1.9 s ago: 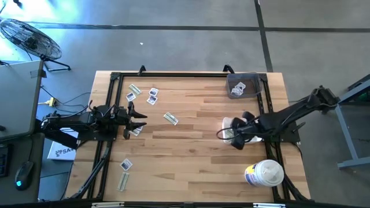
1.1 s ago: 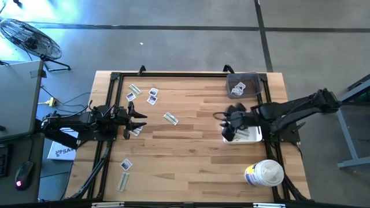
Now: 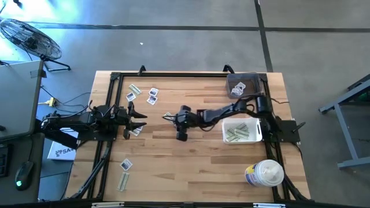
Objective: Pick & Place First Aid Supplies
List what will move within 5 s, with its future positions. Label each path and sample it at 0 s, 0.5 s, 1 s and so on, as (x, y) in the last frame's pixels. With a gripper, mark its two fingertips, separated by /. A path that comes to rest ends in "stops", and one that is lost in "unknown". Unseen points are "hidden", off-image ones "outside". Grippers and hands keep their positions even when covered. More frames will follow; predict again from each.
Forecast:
wrapped adhesive bandage: (171, 118) (171, 118) (176, 120) hidden hidden hidden hidden (238, 133) hidden hidden hidden
robot's left gripper: (147, 117)/(147, 123) (147, 117)/(147, 123) (147, 117)/(147, 123) (147, 117)/(147, 123) (147, 117)/(147, 123) (147, 117)/(147, 123) (147, 117)/(147, 123) (147, 117)/(147, 123) (147, 117)/(146, 122) (145, 113)/(143, 118) (155, 122)/(153, 127)
robot's right gripper: (173, 127)/(174, 122) (176, 125)/(176, 122) (178, 127)/(178, 126) (212, 132)/(212, 132) (239, 129)/(239, 129) (243, 130)/(243, 130) (242, 132)/(243, 131) (230, 134)/(231, 130) (193, 123)/(194, 120) (192, 132)/(192, 129) (184, 145)/(184, 141)

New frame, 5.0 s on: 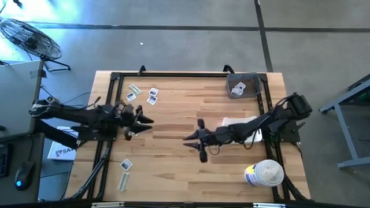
square alcohol wipe packet: hidden hidden hidden hidden hidden (159, 128) (164, 136) (171, 149) (175, 152) (177, 151) (187, 143)
robot's left gripper: (155, 122)/(153, 127) (140, 115)/(144, 118) (134, 117)/(138, 119) (135, 119)/(139, 121) (135, 120)/(136, 120) (146, 120)/(146, 120) (165, 130)/(165, 131) (173, 145)/(173, 145) (176, 146)/(176, 146) (176, 144)/(176, 145) (168, 144)/(169, 147)
robot's right gripper: (184, 145)/(184, 141) (186, 159)/(186, 155) (186, 159)/(186, 155) (186, 159)/(186, 155) (186, 159)/(186, 155) (186, 154)/(186, 150) (181, 162)/(181, 158) (175, 160)/(173, 155) (176, 152)/(175, 150) (175, 153)/(175, 153) (188, 141)/(188, 141)

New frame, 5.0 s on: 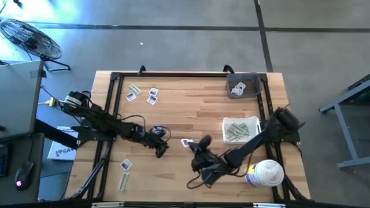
square alcohol wipe packet: (187, 143) (235, 94) hidden hidden hidden hidden hidden (235, 92) stops
robot's left gripper: (168, 144)/(169, 147) (168, 142)/(169, 145) (168, 141)/(170, 144) (168, 140)/(170, 143) (168, 140)/(170, 143) (169, 139)/(170, 142) (165, 116)/(168, 119) (151, 97)/(155, 98) (149, 95)/(152, 95) (149, 98)/(152, 98) (154, 106)/(157, 107)
robot's right gripper: (188, 141)/(188, 141) (218, 102)/(218, 102) (236, 87)/(236, 87) (240, 88)/(240, 88) (236, 90)/(238, 89) (232, 85)/(234, 84) (213, 108)/(214, 107) (208, 133)/(208, 132) stops

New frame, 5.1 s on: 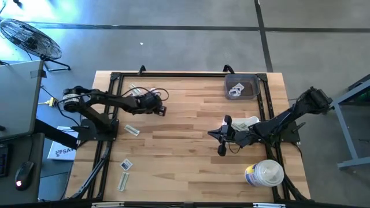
square alcohol wipe packet: hidden hidden hidden hidden (174, 118) (183, 132) (178, 140) (180, 140) (181, 140) (182, 139) hidden
robot's left gripper: (156, 107)/(160, 108) (158, 105)/(161, 106) (158, 106)/(162, 107) (164, 109)/(164, 110) (173, 115)/(173, 115) (180, 129)/(180, 129) (175, 136)/(175, 136) (178, 137)/(178, 137) (179, 138)/(179, 138) (178, 136)/(179, 138) (175, 141)/(176, 146)
robot's right gripper: (208, 133)/(208, 133) (207, 134)/(208, 133) (207, 134)/(208, 133) (208, 134)/(208, 133) (206, 138)/(206, 138) (192, 150)/(192, 148) (184, 147)/(184, 142) (183, 144)/(184, 138) (182, 142)/(183, 141) (183, 140)/(183, 140) (207, 112)/(207, 112)

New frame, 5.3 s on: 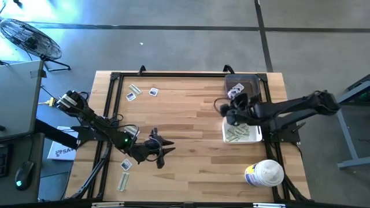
robot's left gripper: (175, 143)/(176, 147) (175, 145)/(176, 150) (175, 144)/(176, 148) (175, 146)/(176, 150) (175, 145)/(176, 149) (172, 124)/(174, 127) (158, 95)/(162, 96) (154, 92)/(158, 93) (156, 93)/(158, 93) (157, 93)/(157, 93) (153, 93)/(154, 93)
robot's right gripper: (231, 96)/(231, 96) (237, 89)/(237, 89) (235, 88)/(235, 88) (233, 90)/(235, 90) (232, 84)/(235, 85) (209, 111)/(210, 109) (193, 140)/(193, 137) (183, 146)/(184, 143) stops

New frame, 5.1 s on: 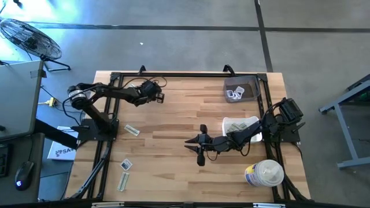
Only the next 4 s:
robot's left gripper: (152, 93)/(153, 93) (154, 94)/(157, 95) (154, 95)/(157, 96) (155, 96)/(155, 96) (159, 96)/(159, 96) (151, 91)/(154, 92) (150, 89)/(153, 90) (151, 91)/(152, 91) (157, 94)/(157, 94)

